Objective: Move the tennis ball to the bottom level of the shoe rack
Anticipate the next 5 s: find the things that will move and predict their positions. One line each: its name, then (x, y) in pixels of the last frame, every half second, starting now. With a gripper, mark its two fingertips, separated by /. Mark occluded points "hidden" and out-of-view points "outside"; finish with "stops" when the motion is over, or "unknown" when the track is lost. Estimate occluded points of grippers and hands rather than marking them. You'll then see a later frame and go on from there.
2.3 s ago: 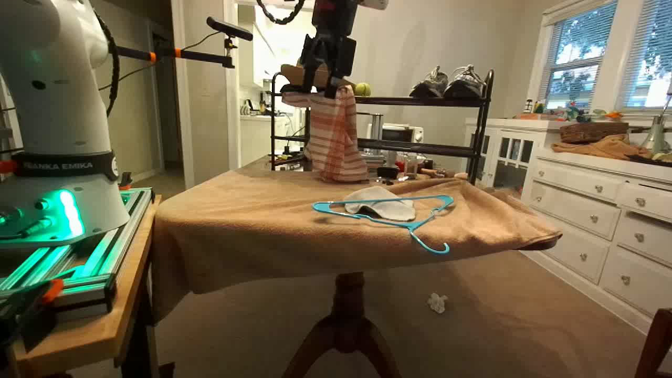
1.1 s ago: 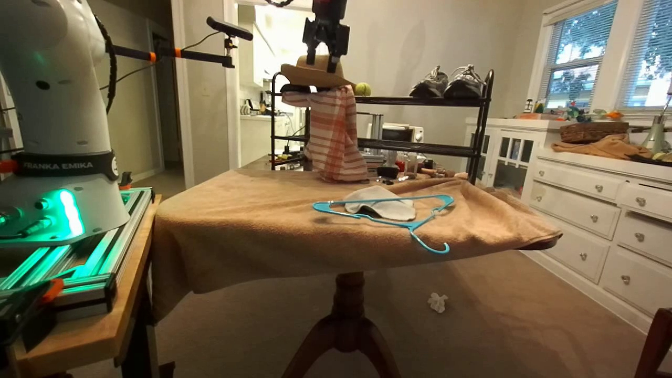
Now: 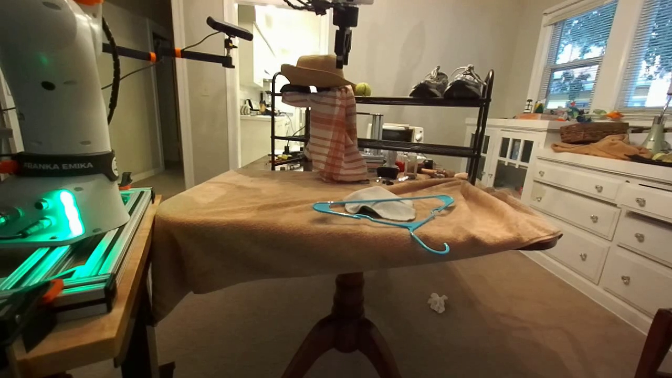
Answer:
yellow-green tennis ball: (362, 90) (362, 90) (362, 90) (362, 90) (362, 90) (362, 90) (362, 90) (364, 89) (370, 84) (377, 79) (377, 90)
gripper: (340, 69)/(344, 66) (349, 70)/(356, 65) (351, 70)/(358, 66) (351, 76)/(358, 72) (354, 81)/(360, 76) (358, 87)/(363, 82) (360, 94)/(364, 90) (363, 93)/(365, 88) (374, 70)/(377, 67) (375, 69)/(376, 64) (374, 94)/(380, 87)

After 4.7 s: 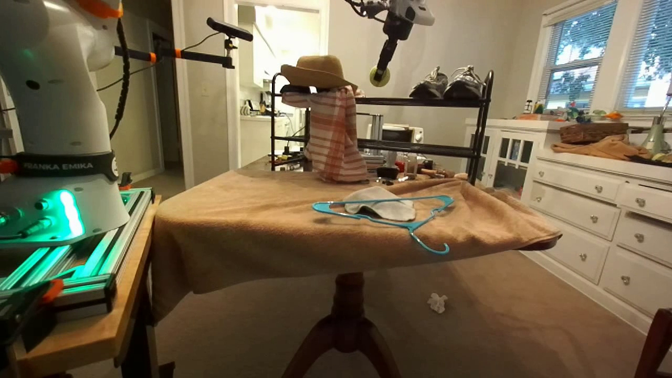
yellow-green tennis ball: (380, 77) (375, 102) (369, 122) (374, 124) (376, 123) (381, 130) (388, 135) (387, 136) hidden (387, 138) (387, 138)
gripper: (377, 80)/(380, 74) (369, 107)/(378, 100) (360, 124)/(373, 121) (366, 126)/(382, 124) (367, 125)/(383, 123) (372, 130)/(388, 130) (379, 134)/(396, 135) (376, 135)/(392, 136) (378, 135)/(394, 136) (378, 130)/(401, 130) (383, 125)/(406, 126)

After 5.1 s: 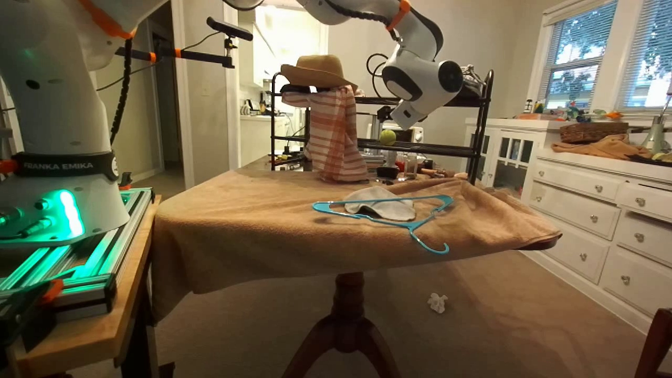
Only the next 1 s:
gripper: (381, 122)/(404, 123) (370, 86)/(393, 89) (353, 44)/(373, 51)

